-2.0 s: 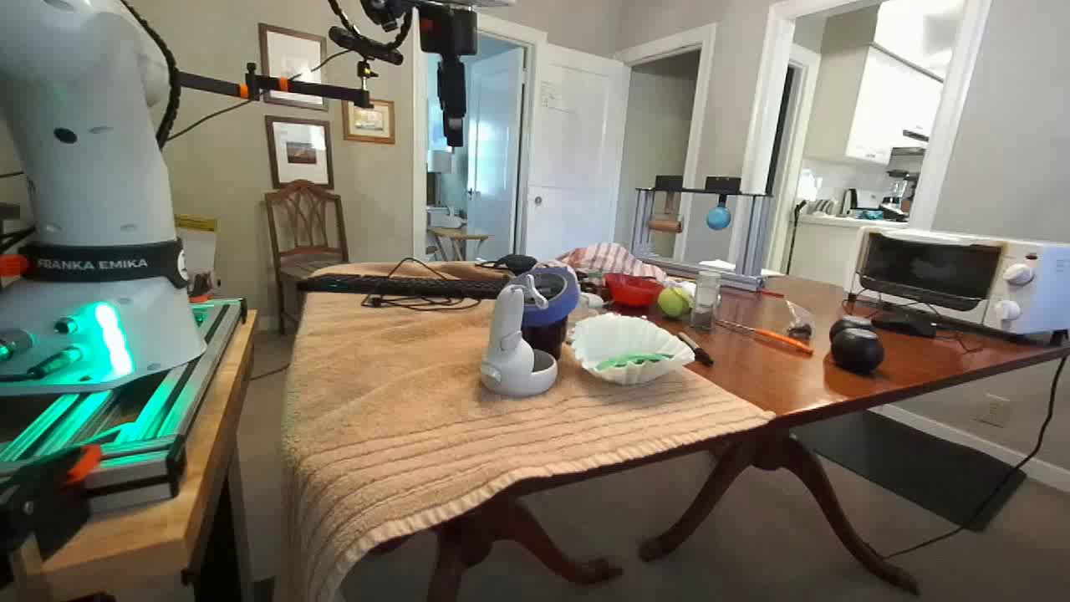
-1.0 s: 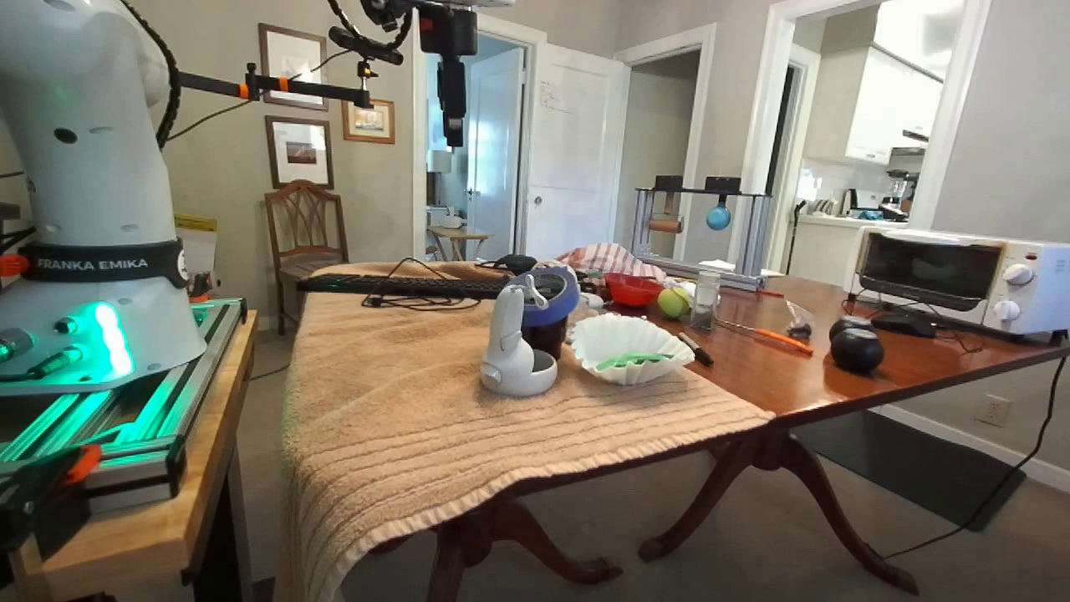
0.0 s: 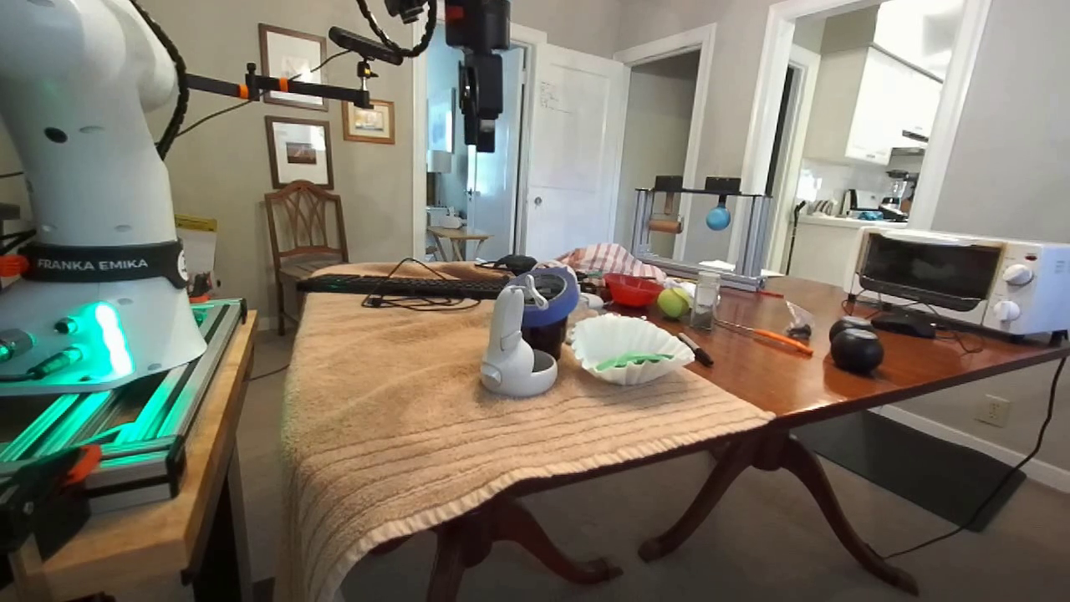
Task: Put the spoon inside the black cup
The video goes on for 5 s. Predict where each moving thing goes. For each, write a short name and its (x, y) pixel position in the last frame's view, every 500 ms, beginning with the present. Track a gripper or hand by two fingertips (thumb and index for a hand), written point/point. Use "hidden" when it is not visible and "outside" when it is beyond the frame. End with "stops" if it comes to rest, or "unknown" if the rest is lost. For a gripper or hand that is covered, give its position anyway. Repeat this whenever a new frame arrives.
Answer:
gripper: (485, 153)/(472, 147) (577, 138)/(540, 134) (615, 134)/(571, 125) (624, 139)/(579, 128) (660, 155)/(610, 144) (650, 210)/(607, 187) (639, 242)/(602, 213) (633, 250)/(598, 218) (622, 267)/(590, 233) (615, 283)/(588, 248) (606, 293)/(584, 259)

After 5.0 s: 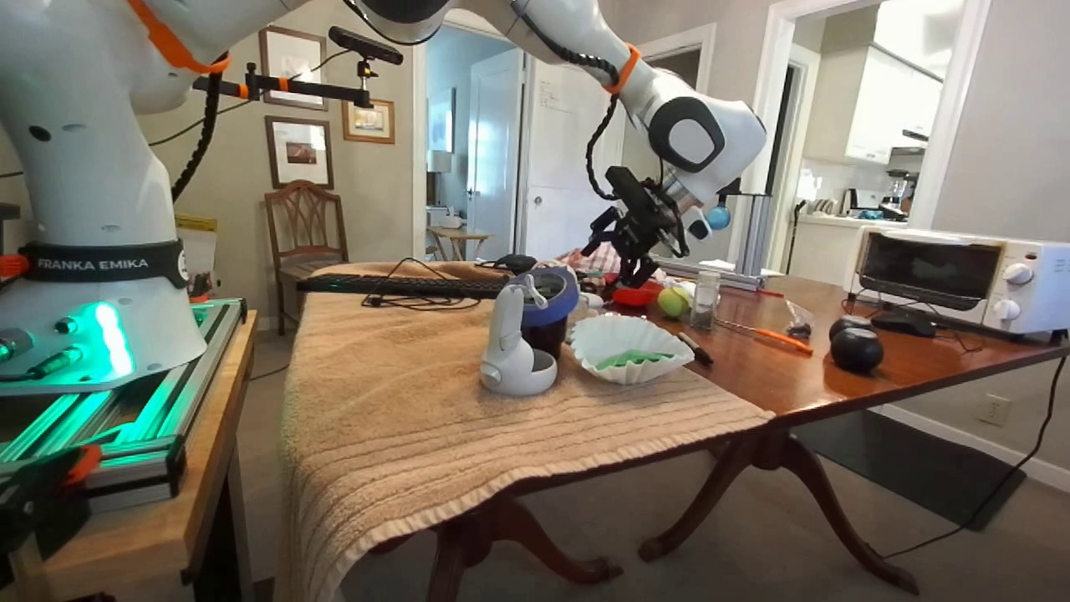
gripper: (606, 293)/(584, 259) (586, 307)/(569, 271) (581, 304)/(568, 271) (565, 296)/(556, 269) (565, 296)/(556, 269) (593, 306)/(578, 280) (618, 313)/(602, 288) (620, 331)/(604, 304) (613, 332)/(599, 305) (628, 327)/(607, 300) (636, 343)/(610, 319)

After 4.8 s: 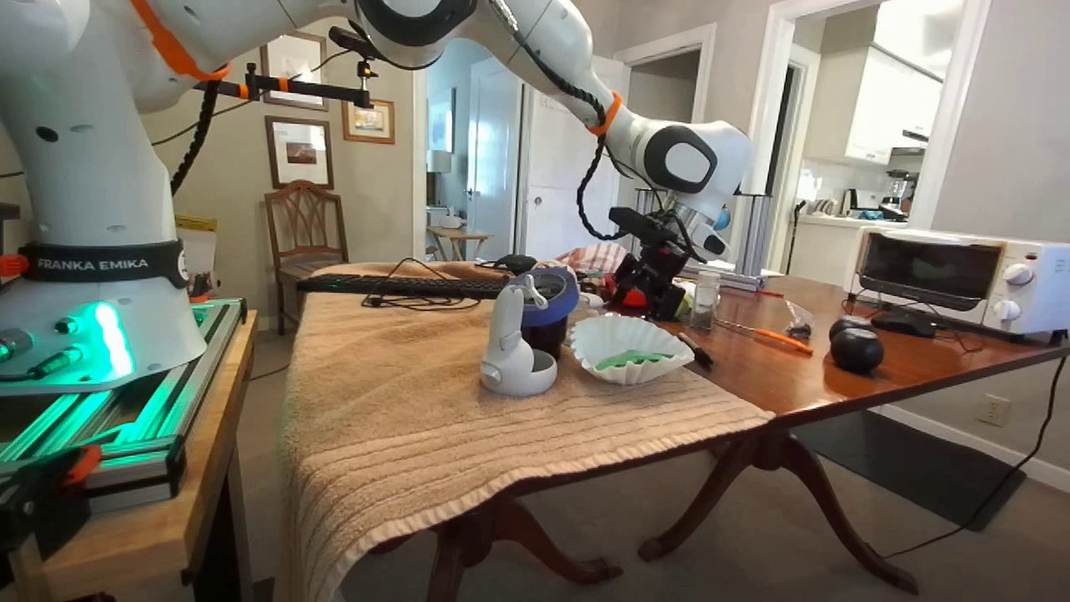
gripper: (639, 335)/(613, 311) (629, 349)/(608, 330) (618, 340)/(613, 335) (617, 337)/(617, 337) (631, 320)/(631, 320) (627, 320)/(623, 316) (621, 319)/(621, 319) (624, 328)/(612, 315) (624, 330)/(604, 309) stops

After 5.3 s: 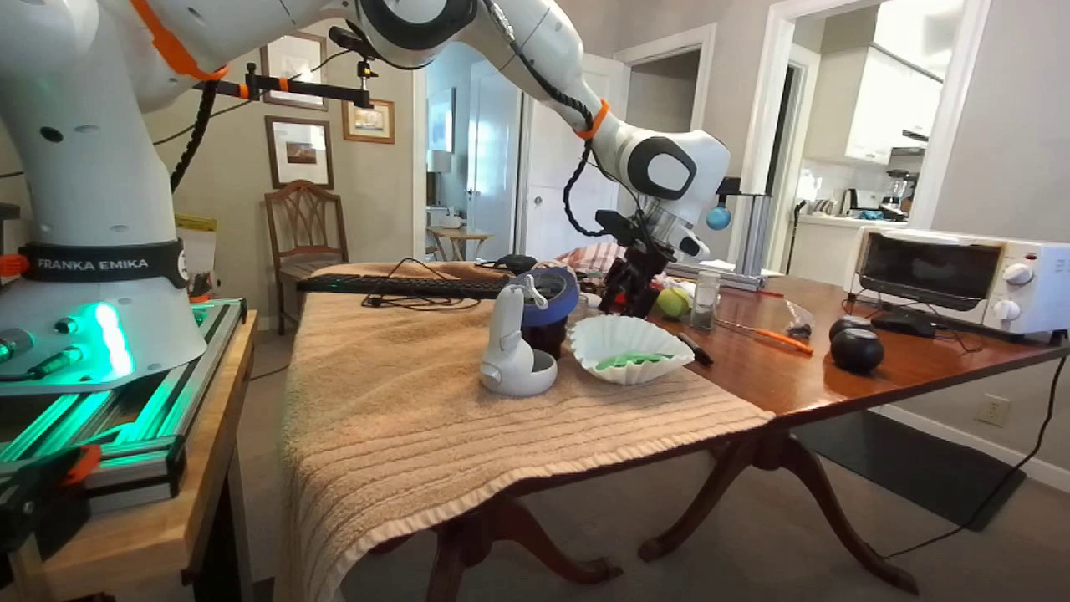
metal spoon: (617, 318) (609, 315) (609, 314) (622, 311) (645, 298) (661, 285) (666, 283) (663, 286) (666, 282) (673, 272) (662, 258)
gripper: (618, 331)/(603, 312) (608, 324)/(601, 316) (606, 319)/(604, 317) (618, 318)/(617, 316) (649, 304)/(648, 302) (663, 293)/(662, 291) (672, 299)/(671, 296) (670, 298)/(669, 295) (671, 296)/(670, 294) (678, 280)/(676, 277) (667, 270)/(665, 266)

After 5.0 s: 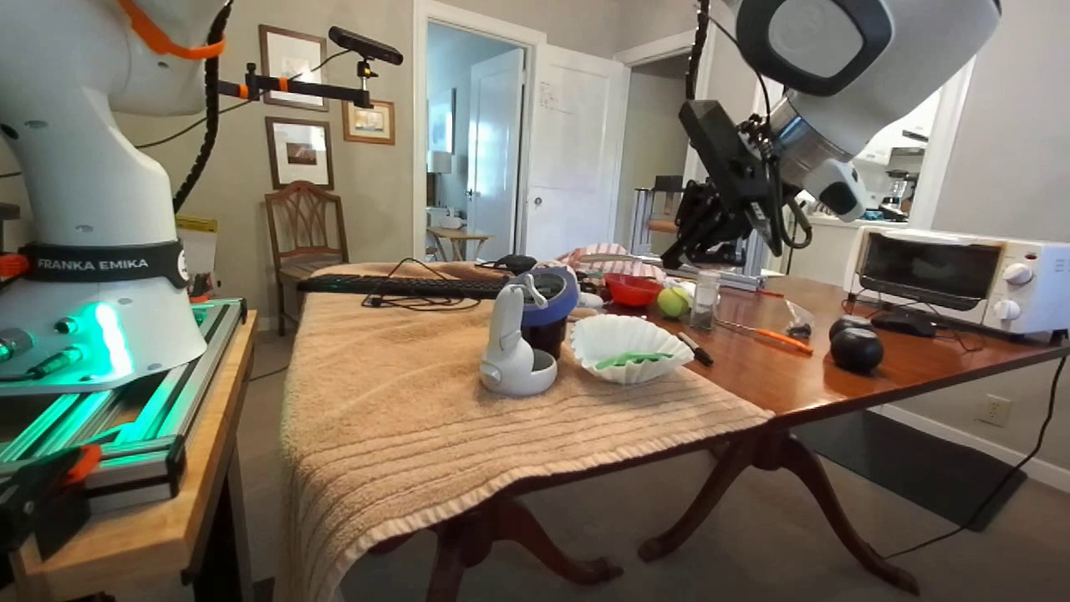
metal spoon: (662, 258) (632, 218) (624, 212) (629, 201) (629, 197) (616, 201) (588, 193) hidden hidden hidden hidden
gripper: (667, 270)/(665, 266) (633, 228)/(632, 223) (627, 220)/(626, 216) (634, 215)/(633, 210) (641, 204)/(640, 199) (636, 206)/(634, 200) (615, 191)/(612, 186) (594, 182)/(591, 177) (581, 188)/(577, 184) (593, 202)/(589, 199) (630, 229)/(626, 226)

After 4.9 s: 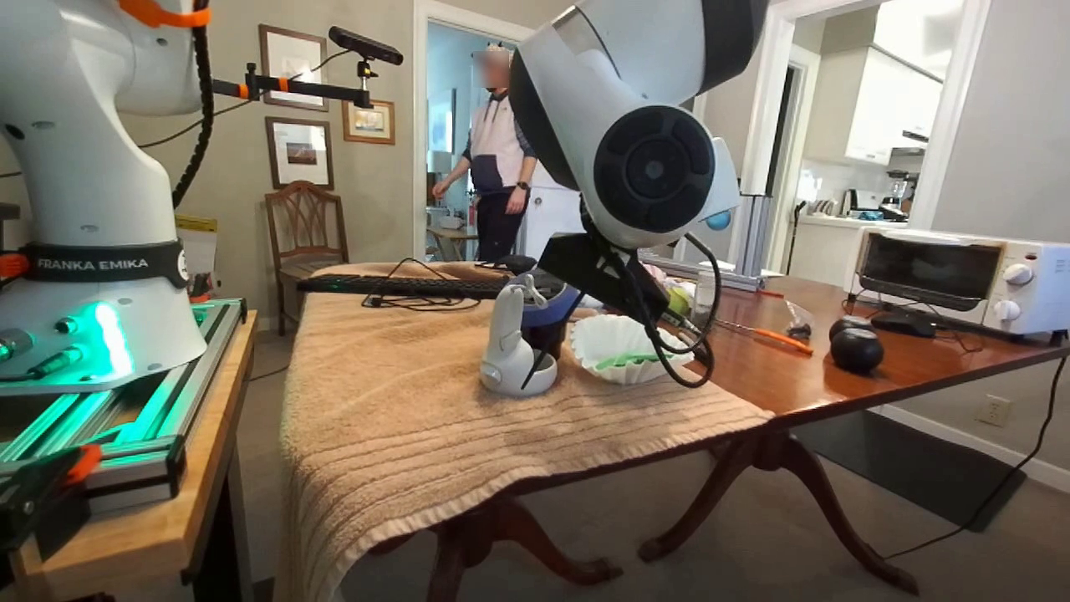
human hand on the left: (433, 192)/(435, 201) (403, 208)/(405, 215) (326, 206)/(331, 214) (226, 196)/(229, 205) outside outside outside outside outside outside outside
human hand on the right: (508, 204)/(508, 212) (452, 196)/(447, 211) (430, 214)/(435, 224) (311, 208)/(313, 218) (242, 217)/(246, 229) outside outside outside outside outside outside
gripper: (626, 221)/(621, 219) (633, 232)/(629, 230) (629, 216)/(625, 214) (629, 215)/(625, 212) (627, 229)/(623, 226) (610, 238)/(606, 235) (586, 241)/(581, 239) (565, 223)/(560, 220) (540, 212)/(536, 209) (540, 202)/(536, 199) (557, 212)/(553, 210)

